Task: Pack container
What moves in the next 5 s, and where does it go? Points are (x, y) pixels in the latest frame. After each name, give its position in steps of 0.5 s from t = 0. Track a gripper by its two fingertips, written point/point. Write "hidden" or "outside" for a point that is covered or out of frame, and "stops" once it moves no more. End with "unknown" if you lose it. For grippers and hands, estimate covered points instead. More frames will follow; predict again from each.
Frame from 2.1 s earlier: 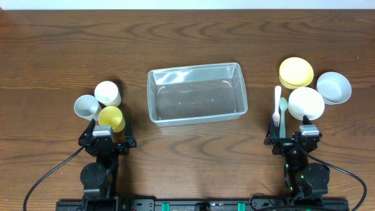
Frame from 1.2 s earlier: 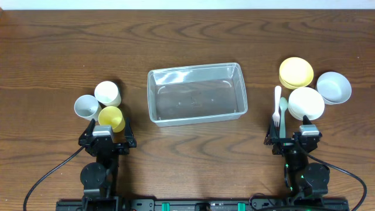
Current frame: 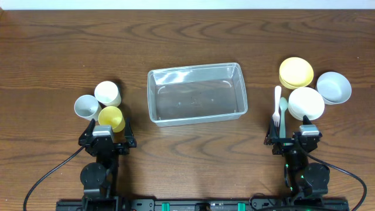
yellow cup: (111, 119) (111, 119) (111, 119) (111, 119) (111, 119) (112, 120) (112, 122) hidden (162, 87) (161, 86) (159, 86)
robot's left gripper: (95, 120)/(126, 118) (95, 120)/(126, 118) (98, 124)/(128, 120) (90, 112)/(121, 104) (101, 116)/(130, 107) (115, 124)/(130, 119) (124, 124)/(124, 123) (159, 77)/(160, 77) (173, 89)/(174, 89) (168, 88)/(169, 88) (166, 90)/(167, 90)
robot's right gripper: (272, 117)/(303, 117) (272, 117)/(303, 117) (269, 119)/(298, 120) (272, 109)/(303, 113) (265, 108)/(294, 113) (262, 112)/(291, 116) stops

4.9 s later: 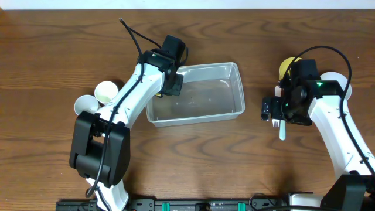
yellow cup: (159, 86) (159, 86) (158, 89) (157, 89) (156, 88) (156, 88) (157, 88) (164, 89) (172, 90) (180, 95) (188, 101)
white cup: (108, 94) (108, 94) (108, 94) (108, 94) (108, 94) (109, 93) (112, 94) (133, 99) (153, 104) (158, 106) (159, 106)
robot's left gripper: (167, 88)/(167, 89) (163, 89)/(164, 90) (163, 90)/(168, 91) (158, 84)/(168, 87) (107, 83)/(123, 80) (121, 97)/(122, 96) (124, 84)/(125, 84) (166, 96)/(167, 96) (168, 107)/(169, 107) (167, 109)/(169, 109) (161, 103)/(176, 106)

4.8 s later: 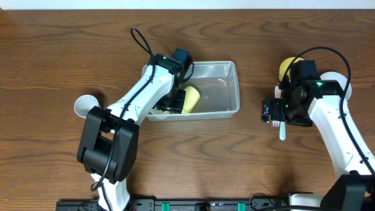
yellow cup: (186, 100) (190, 101) (190, 101) (190, 101) (190, 101) (193, 100) (197, 100) (200, 102) (205, 102) (196, 98) (177, 93)
robot's left gripper: (160, 109)/(174, 112) (165, 83)/(181, 85) (185, 92)/(200, 91) (182, 106)/(197, 104) (183, 109)/(197, 106) (185, 107)/(199, 105) (187, 101)/(202, 99) (192, 100)/(206, 98) (204, 96)/(210, 95) (209, 96)/(210, 96) (188, 95)/(188, 95)

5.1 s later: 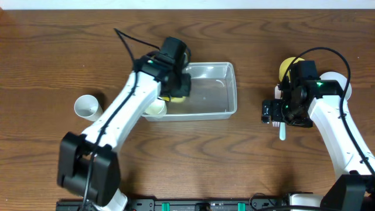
yellow cup: (173, 91) hidden hidden (154, 84) (153, 84) (151, 84) (151, 84) (151, 84) (151, 84) (151, 84) hidden
grey cup: (88, 108) (88, 108) (88, 108) (88, 108) (88, 108) (88, 108) (88, 108) (88, 108) (90, 115) hidden hidden
robot's left gripper: (181, 90)/(181, 90) (167, 79)/(167, 79) (158, 76)/(159, 76) (159, 82)/(160, 82) (157, 86)/(163, 87) (136, 66)/(155, 68) (74, 95)/(91, 86) (93, 108)/(104, 103) (100, 110)/(100, 109) (147, 66)/(147, 66) (187, 86)/(188, 86)

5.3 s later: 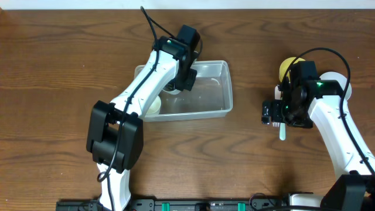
yellow bowl: (296, 73) (296, 73) (296, 73) (296, 73) (297, 73) (299, 75) (297, 66) (264, 54) (218, 69) (203, 85) (202, 87)
robot's left gripper: (180, 86)/(180, 86) (173, 85)/(182, 88) (131, 56)/(145, 57) (92, 71)/(105, 66) (96, 76)/(110, 71) stops
robot's right gripper: (263, 119)/(292, 122) (263, 120)/(292, 123) (268, 99)/(298, 102) (289, 59)/(322, 62) (273, 78)/(296, 78) (283, 77)/(285, 77) (284, 74)/(284, 74) (252, 40)/(252, 40) (196, 78)/(196, 78) (192, 87)/(198, 82) (212, 72)/(221, 67)

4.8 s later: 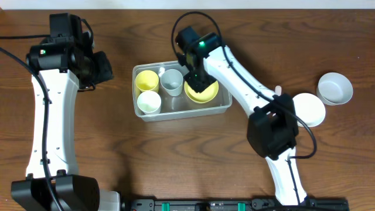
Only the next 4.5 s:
white bowl: (307, 110) (307, 110) (307, 110) (307, 110) (308, 113) (309, 115) (291, 62) hidden hidden (202, 87)
robot's right gripper: (199, 87)/(205, 82) (293, 46)/(314, 49) (298, 84)/(323, 93) (283, 104)/(304, 113) (290, 107)/(293, 109) (292, 108)/(292, 108) (271, 57)/(271, 57) (201, 80)/(201, 80) (188, 91)/(201, 79) (240, 54)/(268, 49)

